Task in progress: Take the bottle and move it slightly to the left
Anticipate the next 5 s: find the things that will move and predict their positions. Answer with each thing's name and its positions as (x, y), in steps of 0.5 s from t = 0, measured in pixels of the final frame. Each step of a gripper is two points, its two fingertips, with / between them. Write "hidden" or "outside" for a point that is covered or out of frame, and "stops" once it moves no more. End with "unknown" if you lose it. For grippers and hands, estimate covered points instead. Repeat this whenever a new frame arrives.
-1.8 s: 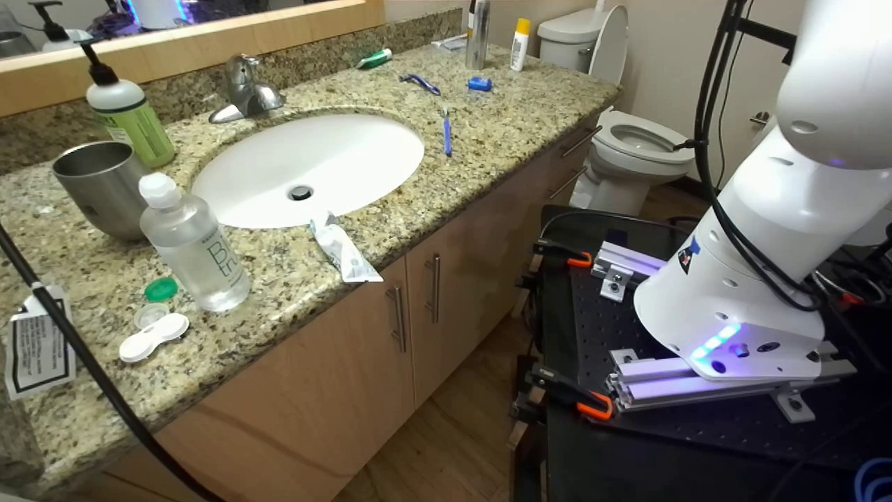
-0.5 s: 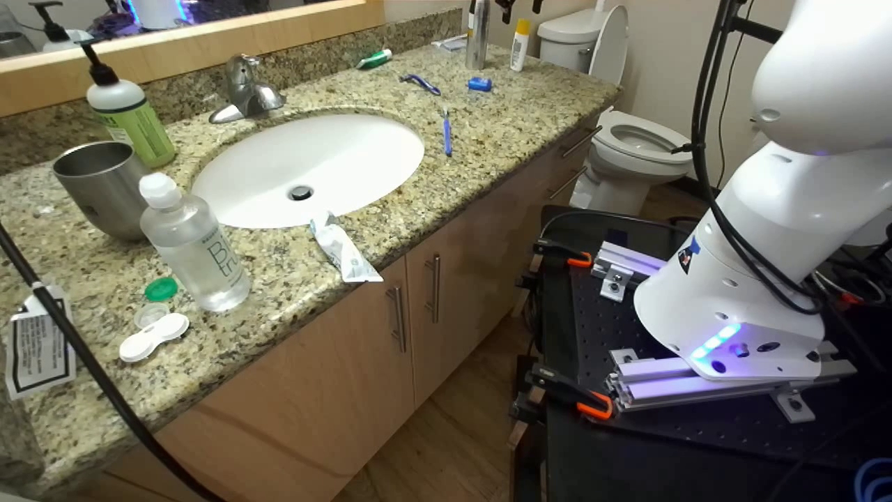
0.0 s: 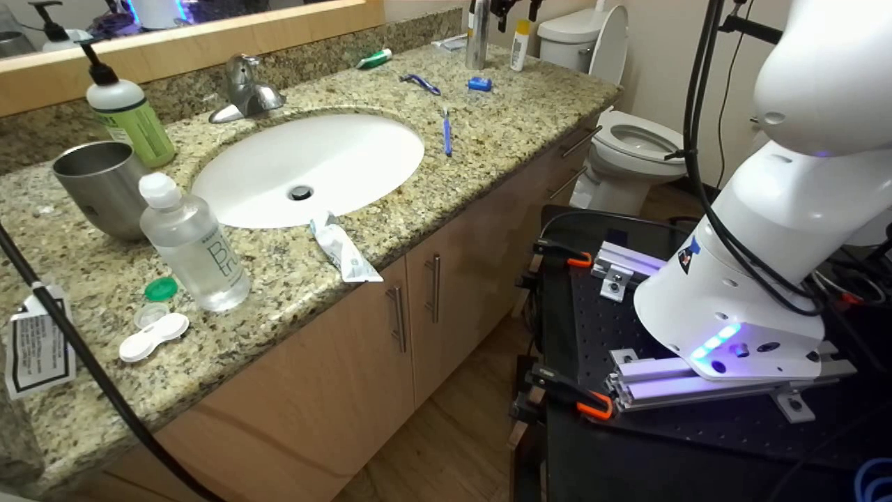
white bottle with yellow cap: (520, 45) (520, 45) (520, 45) (519, 39) hidden hidden hidden (396, 1) (390, 21) (384, 42) (384, 51)
robot gripper: (502, 32)/(532, 21) (508, 39)/(535, 30) (513, 38)/(527, 31) (512, 31)/(526, 24) outside outside outside outside outside (375, 35)/(387, 28) (376, 40)/(388, 33)

